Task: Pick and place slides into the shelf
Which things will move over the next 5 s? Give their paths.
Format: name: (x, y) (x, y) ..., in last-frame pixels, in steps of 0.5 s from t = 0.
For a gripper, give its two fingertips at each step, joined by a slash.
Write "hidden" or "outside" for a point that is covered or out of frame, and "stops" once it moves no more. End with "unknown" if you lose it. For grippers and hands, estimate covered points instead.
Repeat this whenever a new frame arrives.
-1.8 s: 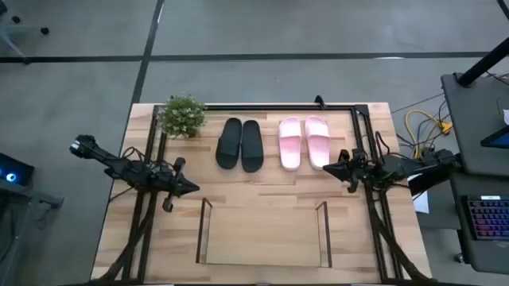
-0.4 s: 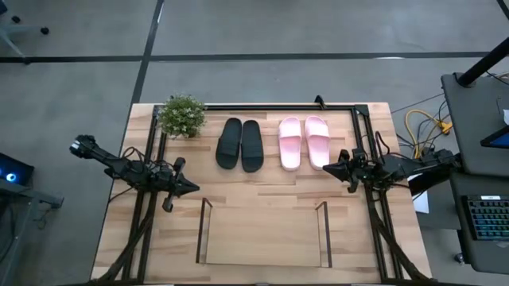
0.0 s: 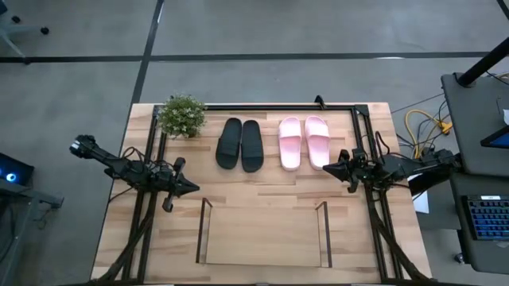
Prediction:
robot's left gripper: (199, 189)/(199, 189) (199, 189)/(199, 189) (200, 187)/(200, 187) (199, 177)/(199, 177) (204, 165)/(204, 165) (206, 159)/(206, 159) (203, 153)/(204, 157) stops
robot's right gripper: (322, 168)/(322, 168) (323, 167)/(323, 167) (323, 167)/(323, 166) (324, 163)/(324, 163) (319, 161)/(319, 161) (323, 147)/(323, 147) (325, 147)/(324, 144) (324, 146)/(327, 142) (328, 143)/(335, 139) (318, 143)/(323, 139) (310, 137)/(315, 133)

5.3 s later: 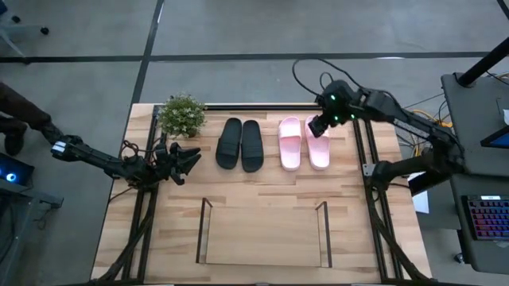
robot's right gripper: (309, 125)/(314, 120) (311, 126)/(316, 121) (315, 125)/(320, 120) (321, 143)/(322, 138) (323, 155)/(325, 148) (319, 149)/(321, 141) (318, 146)/(320, 139) (319, 142)/(321, 135) (321, 136)/(323, 130) (319, 137)/(321, 131) (316, 134)/(318, 129)

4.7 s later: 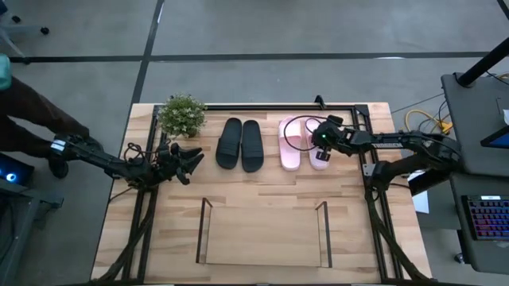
pink slide sandal: (317, 142) (316, 142) (317, 138) (321, 124) (318, 125) (308, 150) (299, 170) (292, 192) (285, 214) (288, 225) (294, 231)
robot's right gripper: (318, 138)/(320, 132) (316, 132)/(317, 129) (319, 127)/(319, 127) (324, 111)/(324, 111) (323, 110)/(323, 110) (311, 134)/(311, 134) (303, 151)/(303, 151) (299, 176)/(299, 176) (286, 197)/(286, 197) (291, 209)/(292, 209) (299, 212)/(299, 212)

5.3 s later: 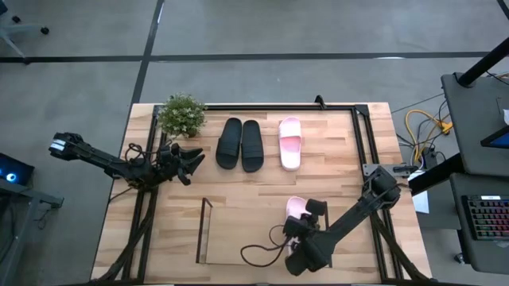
wooden shelf with black frame: (264, 234) (265, 234) (265, 234) (265, 233) (268, 231) (269, 231) (271, 228) stops
robot's right gripper: (302, 215)/(302, 215) (301, 218)/(301, 218) (300, 220)/(300, 220) (300, 218)/(300, 218) (301, 217)/(301, 217) (301, 215)/(301, 215) (304, 213)/(304, 213) (304, 220)/(305, 217) (304, 229)/(308, 219) (293, 233)/(298, 221) (291, 198)/(298, 189)

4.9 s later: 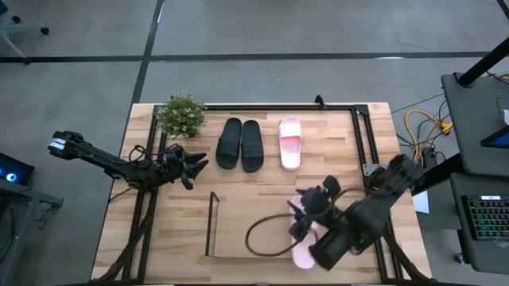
robot's right gripper: (289, 202)/(296, 192) (294, 169)/(299, 163) (299, 144)/(300, 139) (292, 138)/(294, 127) (285, 144)/(288, 136) (280, 132)/(285, 131) (276, 109)/(281, 108) (282, 105)/(288, 104) (282, 108)/(287, 108) (280, 122)/(284, 120) (286, 131)/(287, 122)

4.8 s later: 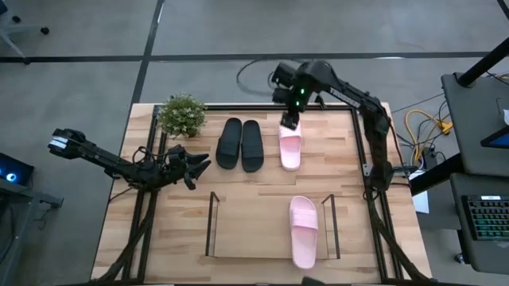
pink slide sandal: (290, 143) (290, 143) (290, 143) (290, 143) (290, 143) (290, 143) (289, 139) (287, 134) (289, 138) (289, 154) (281, 175)
robot's right gripper: (286, 125)/(289, 118) (288, 140)/(289, 131) (285, 145)/(285, 136) (285, 141)/(286, 133) (288, 142)/(289, 135) (288, 137)/(289, 130) (290, 134)/(291, 132) (290, 128)/(290, 128) (293, 124)/(293, 124) (292, 142)/(292, 142) (291, 158)/(291, 158)

